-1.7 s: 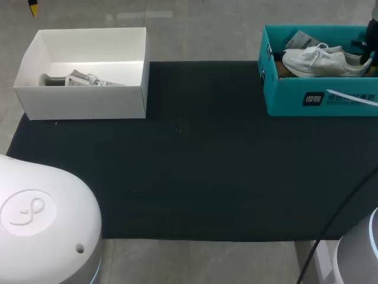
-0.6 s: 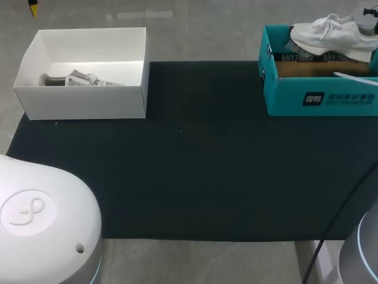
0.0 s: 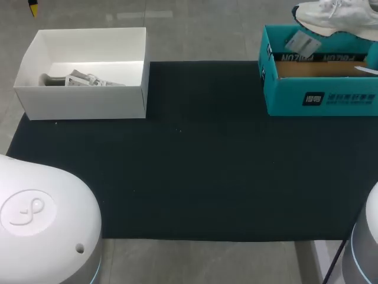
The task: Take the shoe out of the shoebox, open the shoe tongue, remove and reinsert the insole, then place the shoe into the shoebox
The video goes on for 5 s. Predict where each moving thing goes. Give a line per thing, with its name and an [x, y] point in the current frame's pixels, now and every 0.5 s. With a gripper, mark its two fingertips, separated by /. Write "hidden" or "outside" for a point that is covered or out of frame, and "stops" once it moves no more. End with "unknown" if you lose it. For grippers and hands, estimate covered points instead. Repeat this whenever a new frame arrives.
white sneaker: [344, 19] [348, 11] [341, 11] [327, 17] [311, 26] [290, 42] [276, 61] [266, 83] [255, 105] [251, 114] [251, 114]
robot's right gripper: outside outside outside outside [361, 20]/[365, 19] [345, 37]/[349, 36] [329, 54]/[333, 53] [315, 81]/[320, 80] [315, 107]/[319, 107] [313, 111]/[318, 111] [313, 111]/[318, 111]

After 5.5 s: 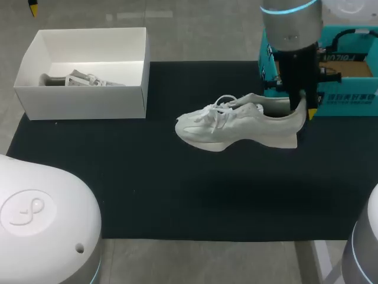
white sneaker: [242, 124] [228, 140] [223, 154] [220, 161] [220, 166] stops
robot's right gripper: [302, 119]/[307, 119] [285, 139]/[289, 139] [277, 154]/[281, 154] [270, 164]/[274, 164] [270, 164]/[274, 164] [267, 168]/[281, 168] [251, 153]/[282, 151] [247, 145]/[277, 135] [253, 147]/[274, 130] [273, 155]/[278, 135] [280, 155]/[276, 135]

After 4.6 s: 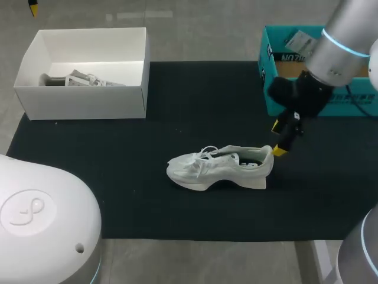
robot's right gripper: [276, 156]/[277, 135] [280, 155]/[277, 135] [283, 153]/[278, 129] [287, 157]/[285, 134] [285, 172]/[284, 148] [282, 178]/[282, 154] [276, 180]/[274, 156] [269, 181]/[267, 157] [265, 183]/[262, 159] [264, 184]/[262, 160] [261, 186]/[260, 161]

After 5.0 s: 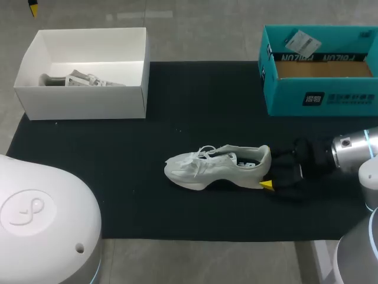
robot's left gripper: [32, 16]/outside [32, 16]/outside [32, 16]/outside [32, 16]/outside [32, 16]/outside [44, 10]/[12, 19] outside/[32, 16] [80, 7]/[69, 26] [78, 11]/[77, 29] [81, 13]/[87, 28] [98, 27]/[120, 35]
robot's right gripper: [262, 186]/[261, 161] [254, 187]/[253, 163] [251, 185]/[250, 163] stops

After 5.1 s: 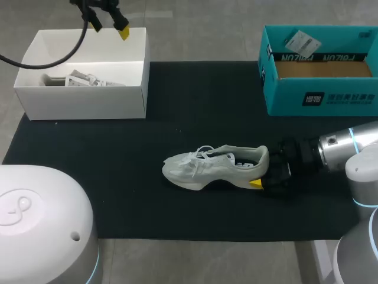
robot's left gripper: [102, 32]/[126, 38] [135, 70]/[167, 71] [142, 72]/[174, 75] [147, 74]/[179, 77] [174, 97]/[207, 102] [195, 124]/[226, 131] [201, 138]/[230, 148] [212, 143]/[239, 156] [215, 148]/[241, 161] [204, 149]/[231, 159] [198, 141]/[227, 148]

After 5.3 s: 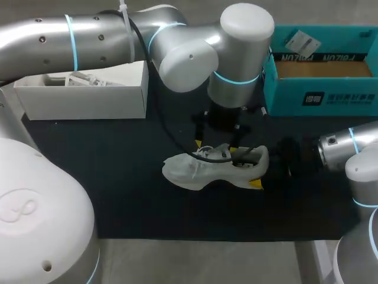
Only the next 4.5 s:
robot's left gripper: [201, 145]/[228, 150] [210, 151]/[226, 152] [210, 156]/[226, 156] [217, 154]/[217, 154] [214, 135]/[214, 135] [204, 137]/[204, 137] [185, 147]/[185, 147] [166, 156]/[170, 155] [168, 152]/[174, 151] [181, 127]/[207, 128]

